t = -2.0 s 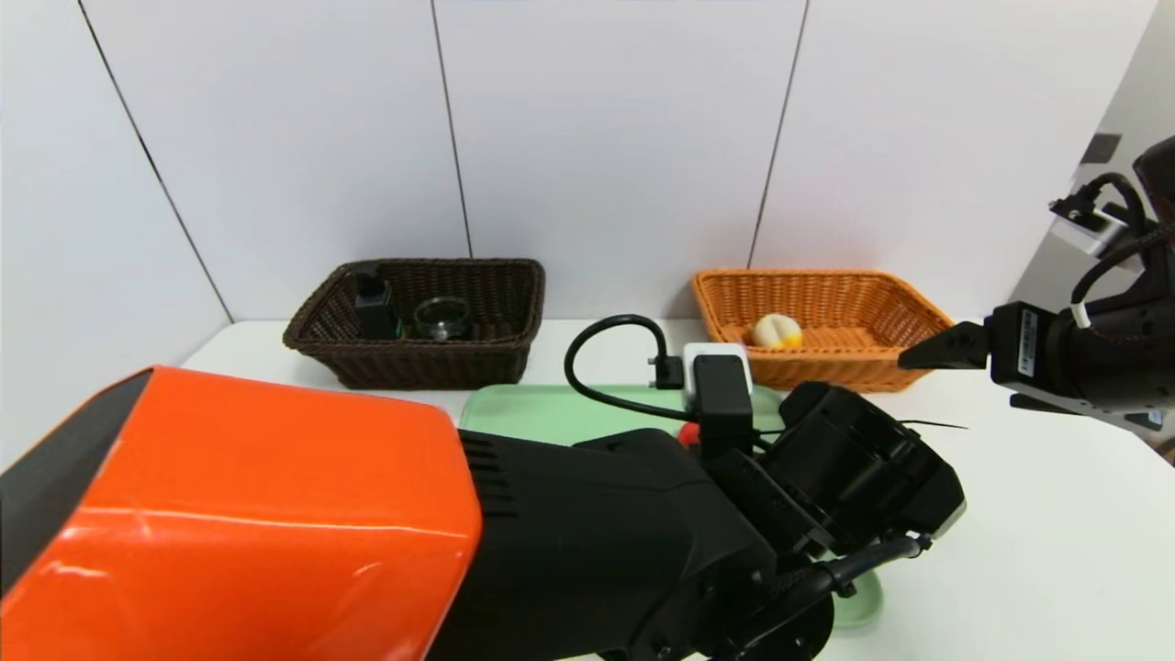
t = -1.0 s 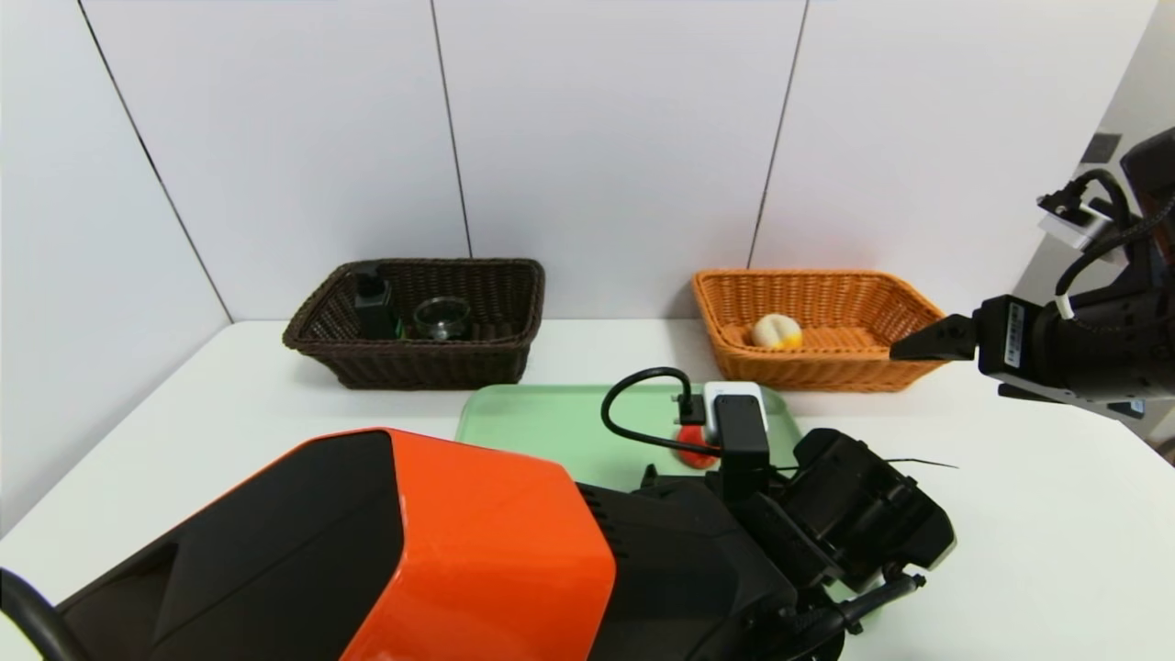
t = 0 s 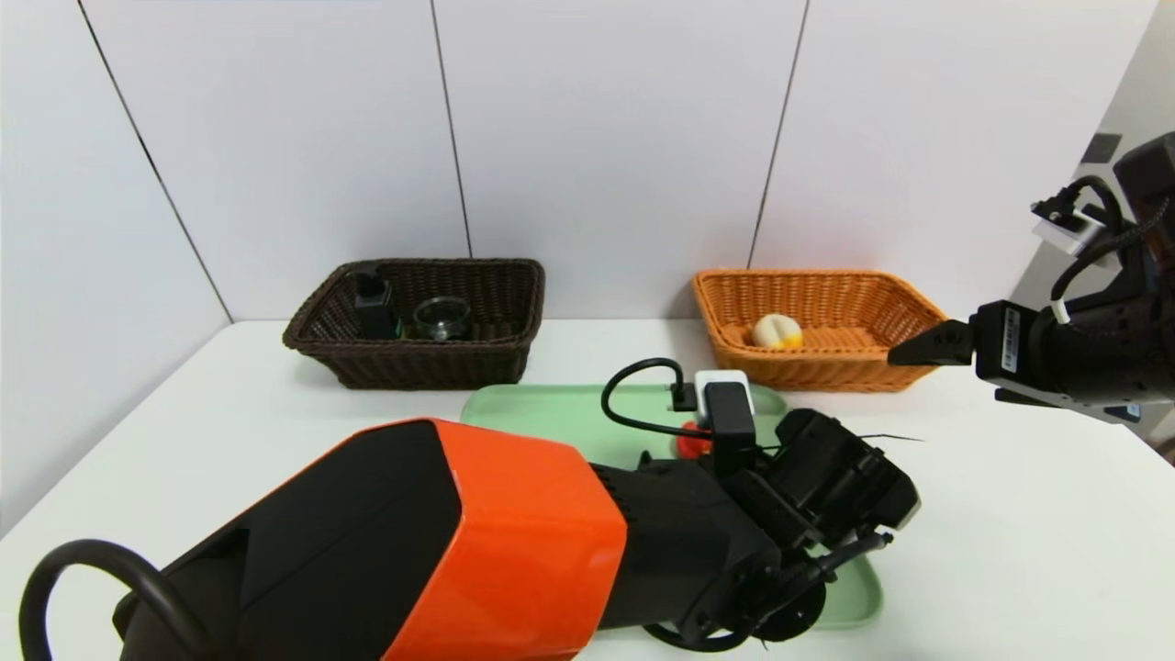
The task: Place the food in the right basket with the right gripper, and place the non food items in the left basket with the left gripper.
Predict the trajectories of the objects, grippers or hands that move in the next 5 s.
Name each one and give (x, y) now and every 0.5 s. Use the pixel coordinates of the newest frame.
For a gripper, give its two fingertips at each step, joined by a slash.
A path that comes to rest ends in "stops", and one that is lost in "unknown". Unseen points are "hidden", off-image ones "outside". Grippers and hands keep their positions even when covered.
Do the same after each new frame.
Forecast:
robot's left gripper: (655, 454)/(747, 453) (650, 452)/(738, 451) (650, 450)/(736, 449) (649, 450)/(735, 449) (668, 454)/(708, 454) (672, 439)/(707, 441) (664, 355)/(698, 359) (565, 303)/(596, 304) (469, 252)/(497, 248) (448, 276)/(473, 272) (434, 291)/(458, 288)

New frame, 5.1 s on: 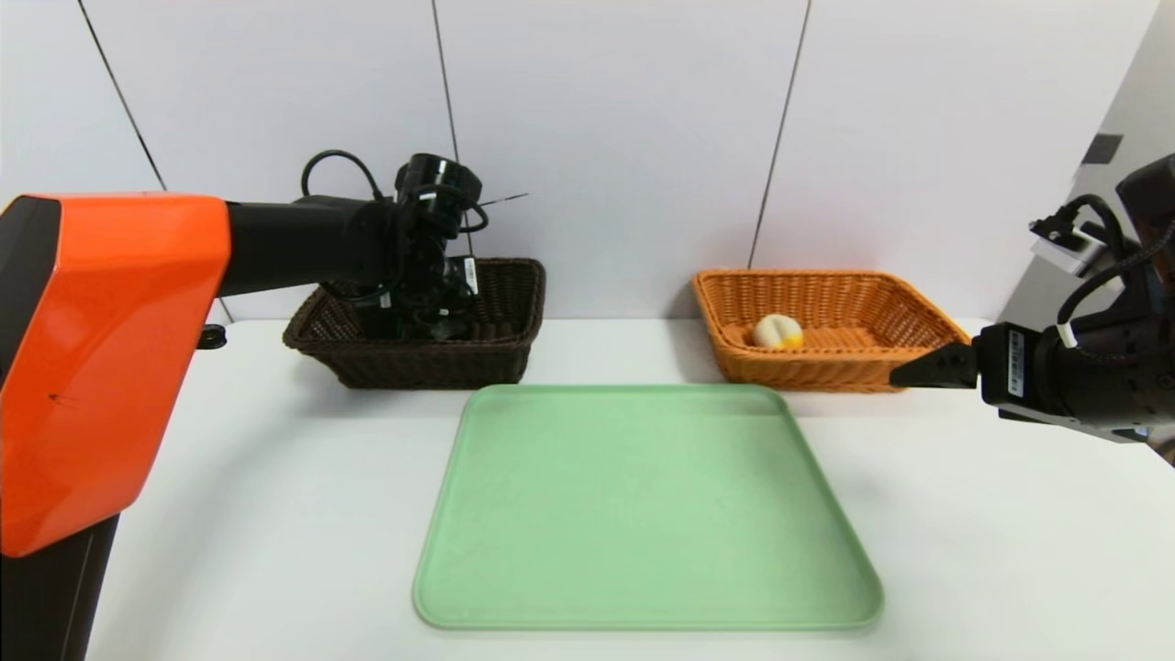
robot's left gripper: (429, 293)/(453, 290) (421, 300)/(447, 297) (407, 309)/(462, 302) (384, 229)/(462, 228) (335, 296)/(430, 325) (55, 369)/(204, 389) outside outside outside outside outside
robot's right gripper: (901, 384)/(1003, 411) (906, 382)/(1009, 410) (909, 377)/(1012, 405) (913, 366)/(1015, 386) (922, 321)/(1020, 297) (977, 357)/(1082, 326) (1151, 480)/outside outside outside outside outside

